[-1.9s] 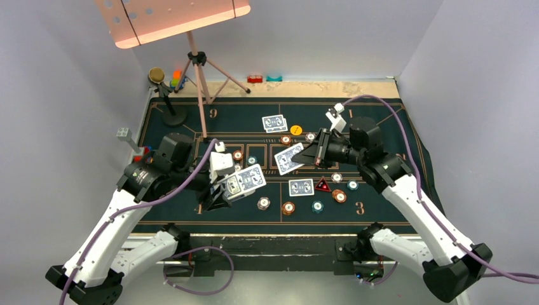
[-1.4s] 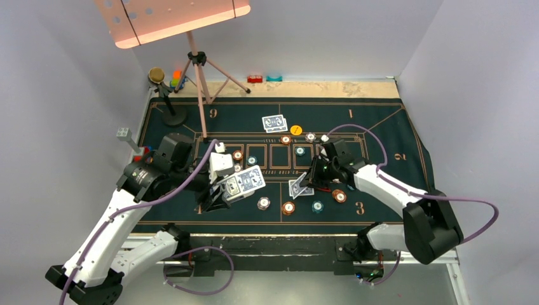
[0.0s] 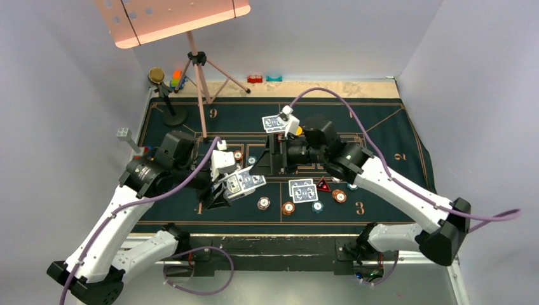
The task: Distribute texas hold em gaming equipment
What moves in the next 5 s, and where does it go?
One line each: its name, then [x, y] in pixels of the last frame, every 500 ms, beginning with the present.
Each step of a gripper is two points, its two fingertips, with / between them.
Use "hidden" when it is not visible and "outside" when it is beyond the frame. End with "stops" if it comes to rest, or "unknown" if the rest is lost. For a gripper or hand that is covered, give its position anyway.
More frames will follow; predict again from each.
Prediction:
ten of spades card: [251, 178] [252, 177] [254, 176] [256, 174] [257, 171] [256, 171] [253, 173] [253, 175] [254, 175] [260, 173] [264, 171]
right gripper: [252, 169]/[251, 174] [253, 169]/[253, 174] [255, 170]/[256, 174] [260, 167]/[260, 170] [262, 163]/[263, 166] [261, 161]/[261, 164] [259, 162]/[259, 166] [258, 167]/[258, 171] [257, 171]/[258, 174] [263, 170]/[264, 173] [269, 167]/[269, 169]

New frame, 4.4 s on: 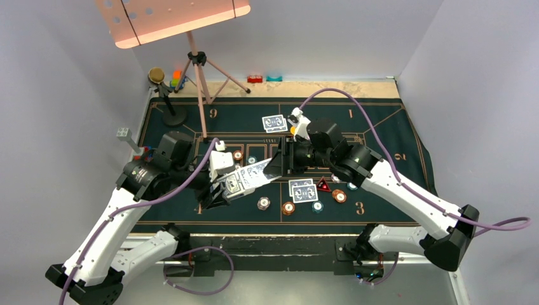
deck of blue-backed cards: [241, 182] [241, 182] [241, 182] [240, 183] [239, 183] [239, 184] [237, 187] [235, 191] [232, 194] stops
ten of spades card: [259, 173] [264, 171] [263, 171] [262, 170] [268, 156] [281, 132] [290, 130] [291, 136] hidden hidden [280, 156]
blue-backed black-suit card: hidden hidden hidden hidden hidden [257, 176] [255, 179] [253, 183] [251, 186] stops
left gripper: [225, 177]/[232, 201] [225, 177]/[232, 201] [225, 177]/[232, 201] [224, 178]/[232, 201] [223, 179]/[231, 202] [222, 180]/[229, 204] [220, 183]/[227, 207] [217, 186]/[223, 210] [215, 189]/[220, 213] stops
right gripper: [263, 170]/[264, 173] [269, 167]/[269, 169] [269, 164]/[269, 167] [269, 161]/[269, 164] [277, 146]/[277, 149] [291, 122]/[291, 125] [294, 123]/[296, 125] [283, 137]/[285, 139] [266, 151]/[268, 152] [254, 161]/[256, 162] [246, 151]/[258, 153]

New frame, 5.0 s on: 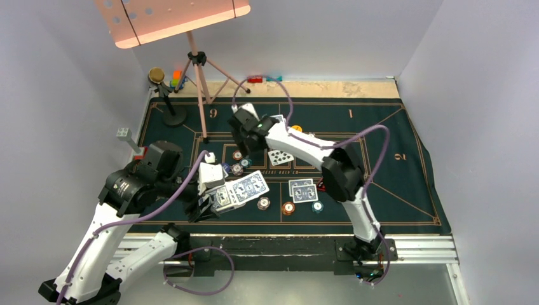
blue-backed black-suit card: [250, 186] [250, 186] [251, 186] [254, 185] [258, 182] [260, 174] [259, 165] hidden hidden [277, 159] [274, 161]
right gripper: [244, 153]/[257, 155] [265, 127]/[268, 135] [253, 161]/[253, 167] [253, 175]/[253, 179] [258, 175]/[259, 178] [261, 167]/[262, 169] [260, 157]/[261, 159] [261, 154]/[263, 155] [262, 151]/[264, 152] [256, 159]/[259, 160] [254, 162]/[258, 162]

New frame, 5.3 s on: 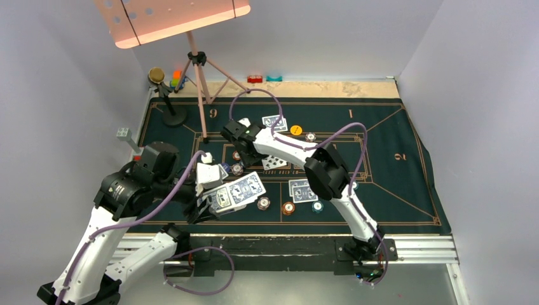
blue-backed black-suit card: [246, 188] [246, 188] [248, 186] [248, 185] [250, 184] [252, 179] [262, 160] [275, 140] hidden hidden [269, 168]
right gripper: [247, 165]/[259, 162] [265, 118]/[270, 126] [266, 148]/[266, 156] [248, 172]/[247, 178] [255, 176]/[256, 179] [257, 171]/[258, 173] [268, 152]/[269, 154] [276, 136]/[278, 138] [261, 152]/[264, 153] [252, 160]/[254, 161] [248, 168]/[251, 169]

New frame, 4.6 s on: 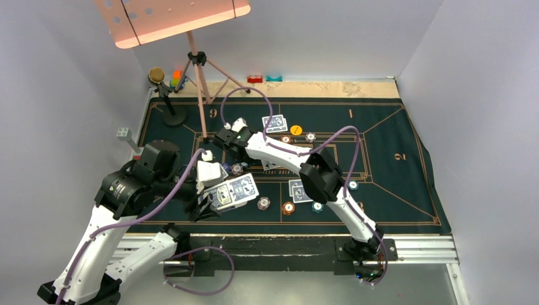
blue-backed playing card: [241, 188] [241, 188] [241, 188] [241, 188] [242, 187] [243, 184] [244, 180] [252, 168] [264, 155] [266, 156] [260, 172]
right gripper: [249, 163]/[252, 163] [248, 170]/[251, 171] [242, 173]/[255, 169] [258, 136]/[264, 144] [254, 159]/[254, 167] [241, 181]/[241, 187] [246, 181]/[246, 184] [255, 168]/[256, 171] [266, 152]/[267, 155] [268, 154]/[269, 157] [261, 168]/[263, 170]

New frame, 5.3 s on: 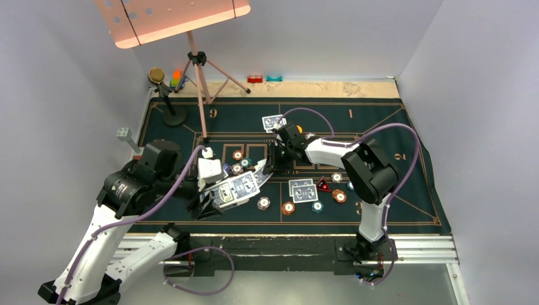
blue-backed playing card: [243, 186] [243, 186] [243, 186] [243, 184] [243, 183] [247, 180] [260, 164] [268, 152] [262, 165] [258, 179] [258, 179]
right gripper: [263, 172]/[266, 173] [264, 144]/[269, 153] [247, 169]/[248, 176] [240, 181]/[240, 187] [244, 180]/[244, 184] [251, 174]/[252, 176] [264, 157]/[265, 159] [271, 145]/[272, 148] [262, 160]/[264, 162] [258, 168]/[267, 172] [263, 164]/[271, 170]

